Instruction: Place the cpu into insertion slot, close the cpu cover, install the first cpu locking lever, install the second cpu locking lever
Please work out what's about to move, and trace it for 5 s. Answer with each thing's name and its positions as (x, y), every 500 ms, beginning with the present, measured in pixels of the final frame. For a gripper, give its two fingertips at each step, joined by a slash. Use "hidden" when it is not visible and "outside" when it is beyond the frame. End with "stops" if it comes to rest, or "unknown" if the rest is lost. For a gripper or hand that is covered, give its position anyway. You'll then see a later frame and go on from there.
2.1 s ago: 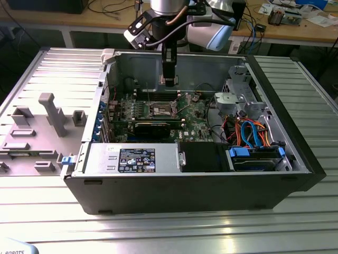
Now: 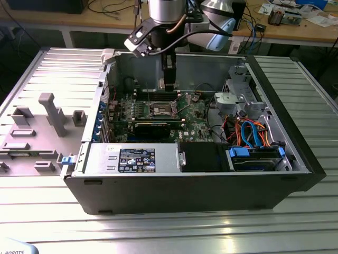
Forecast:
silver square CPU: (168, 84) (168, 84) (168, 85) (168, 85) (168, 87) (167, 89) (167, 91) (166, 93) stops
gripper: (169, 90)/(168, 80) (169, 90)/(168, 80) (169, 90)/(167, 80) (169, 90)/(167, 80) (169, 91)/(167, 81) (168, 95)/(167, 85) (168, 98)/(167, 87) stops

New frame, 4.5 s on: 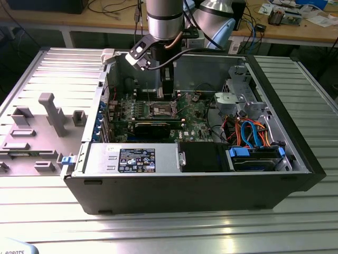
silver square CPU: (166, 93) (166, 94) (166, 95) (165, 97) (165, 98) (165, 99) (164, 100) (164, 101) (164, 102) (163, 103) (163, 105)
gripper: (168, 99)/(167, 88) (168, 99)/(167, 89) (168, 99)/(167, 89) (167, 101)/(166, 91) (166, 104)/(166, 93) (165, 106)/(165, 96) (165, 107)/(165, 97) (165, 107)/(165, 97) (165, 107)/(165, 97) (165, 108)/(164, 98) (164, 111)/(164, 101)

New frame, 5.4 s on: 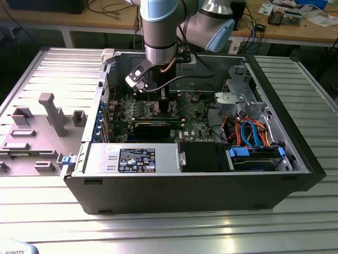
gripper: (164, 113)/(163, 103) (164, 114)/(163, 104) (163, 114)/(163, 105) (163, 115)/(163, 105) (163, 115)/(163, 105) (163, 116)/(163, 103) (163, 115)/(163, 103) (163, 112)/(163, 100) (163, 108)/(163, 100) (161, 104)/(161, 104) (161, 104)/(161, 104)

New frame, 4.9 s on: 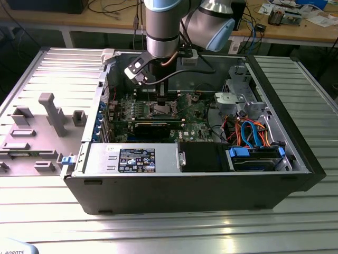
gripper: (161, 104)/(161, 104) (161, 104)/(161, 104) (161, 104)/(161, 104) (161, 104)/(161, 104) (161, 104)/(161, 104) (166, 104)/(166, 104) (167, 100)/(166, 100) (169, 97)/(169, 97) (173, 97)/(173, 97) (174, 94)/(174, 94) (176, 94)/(176, 94)

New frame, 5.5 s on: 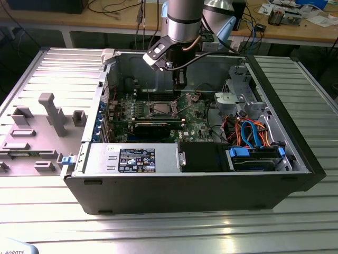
gripper: (176, 94)/(176, 94) (177, 93)/(177, 92) (183, 92)/(183, 92) (188, 92)/(188, 92) (192, 93)/(192, 93) (194, 94)/(194, 94) (196, 96)/(196, 96) (196, 99)/(196, 98) (193, 99)/(193, 99) stops

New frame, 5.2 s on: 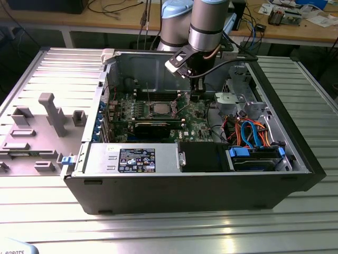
gripper: (193, 99)/(193, 99) (191, 99)/(191, 99) (189, 99)/(189, 99) (189, 99)/(189, 99) (188, 99)/(188, 99) stops

